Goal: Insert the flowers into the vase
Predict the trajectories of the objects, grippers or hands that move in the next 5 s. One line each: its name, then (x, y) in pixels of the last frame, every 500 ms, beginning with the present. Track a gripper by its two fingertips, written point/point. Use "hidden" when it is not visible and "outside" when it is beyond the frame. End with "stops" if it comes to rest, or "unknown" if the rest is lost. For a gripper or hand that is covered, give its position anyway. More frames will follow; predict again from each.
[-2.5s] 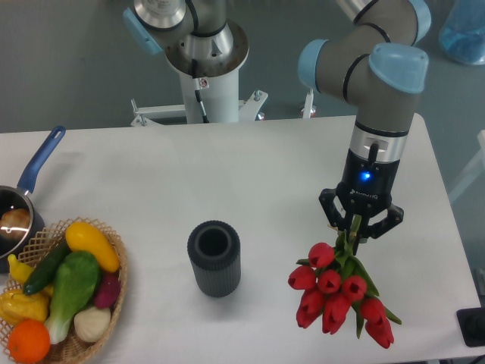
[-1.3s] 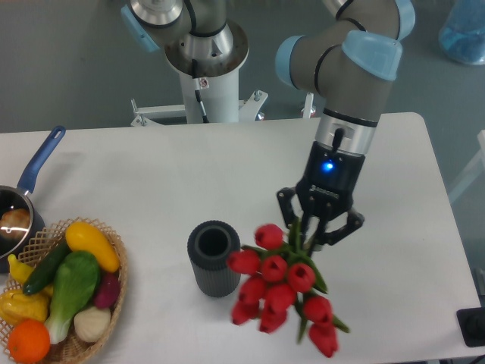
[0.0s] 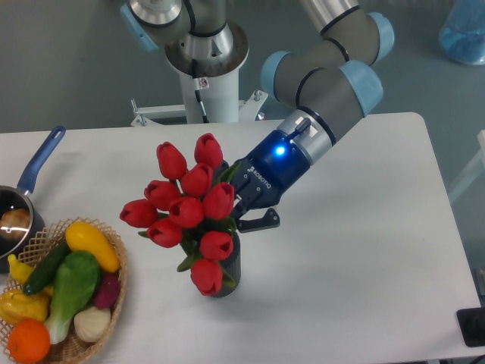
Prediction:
red tulip bouquet: (190, 211) (197, 199) (206, 186) (207, 183) (208, 182) (209, 183) (212, 187) (215, 193) (218, 199) (221, 204) (221, 208)
gripper: (202, 236)/(198, 232) (199, 230)/(195, 226) (208, 219)/(204, 215) (207, 221)/(202, 215) (204, 219)/(200, 214) (211, 220)/(206, 215) (213, 226)/(207, 219) (214, 229)/(208, 223) (215, 233)/(210, 227) (219, 238)/(213, 232) (219, 242)/(213, 236)

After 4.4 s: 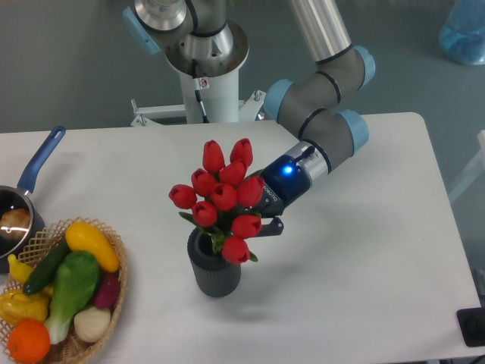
red tulip bouquet: (221, 204) (221, 207) (220, 211) (218, 213) (219, 214) (233, 224) (225, 218) (224, 223) (213, 230) (210, 233) (210, 233)
gripper: (218, 238)/(213, 231) (219, 242)/(214, 235) (218, 243)/(212, 236) (220, 246)/(211, 237) (220, 247)/(211, 236) (225, 251)/(209, 231) (227, 252)/(208, 229) (236, 254)/(207, 222) (240, 254)/(208, 218) (271, 250)/(236, 218) (330, 233)/(289, 208)

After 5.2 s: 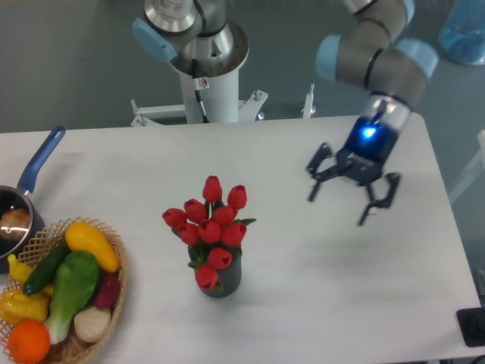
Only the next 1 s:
gripper: (358, 224)/(313, 201) (474, 171)/(420, 164) outside/(462, 108)

